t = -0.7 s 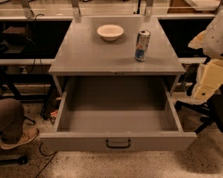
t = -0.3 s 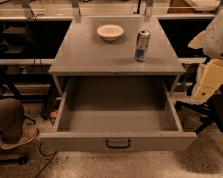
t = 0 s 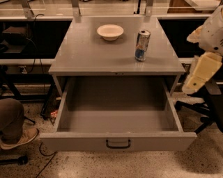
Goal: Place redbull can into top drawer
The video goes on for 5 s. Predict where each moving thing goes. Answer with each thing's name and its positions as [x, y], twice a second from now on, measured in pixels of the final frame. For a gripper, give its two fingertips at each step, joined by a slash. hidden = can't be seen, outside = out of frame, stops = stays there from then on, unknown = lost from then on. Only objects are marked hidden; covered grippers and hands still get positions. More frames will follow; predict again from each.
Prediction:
blue and silver Red Bull can: [142, 46] [142, 46] [142, 46] [142, 46] [142, 46] [142, 46] [142, 46] [142, 46] [142, 45] [143, 47] [145, 56]
robot gripper: [186, 91]/[187, 39] [166, 73]/[180, 33] [159, 67]/[177, 31] [154, 66]/[173, 31] [139, 63]/[160, 32] [133, 60]/[153, 33] [127, 57]/[146, 34] [130, 53]/[144, 35] [132, 49]/[142, 37] [136, 47]/[142, 39] [137, 57]/[144, 47]

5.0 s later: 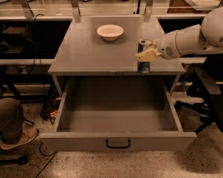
blue and silver Red Bull can: [145, 56] [142, 64] [142, 73] [142, 85] [142, 89] [138, 91] [131, 96] [123, 101] [117, 104] [115, 103] [114, 103]
robot gripper: [137, 57]/[144, 47] [134, 65]/[141, 54] [133, 74]/[141, 64] [133, 85]/[141, 75] [133, 90]/[141, 81] [129, 92]/[137, 83] [123, 96]/[131, 88] [115, 101]/[124, 93] [109, 104]/[118, 96] [108, 103]/[116, 96] [107, 102]/[115, 95]

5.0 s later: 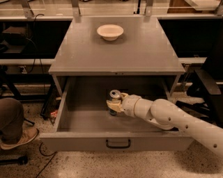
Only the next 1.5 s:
robot gripper: [107, 102]/[115, 95] [104, 106]/[118, 92] [110, 108]/[130, 87] [117, 108]/[140, 83]

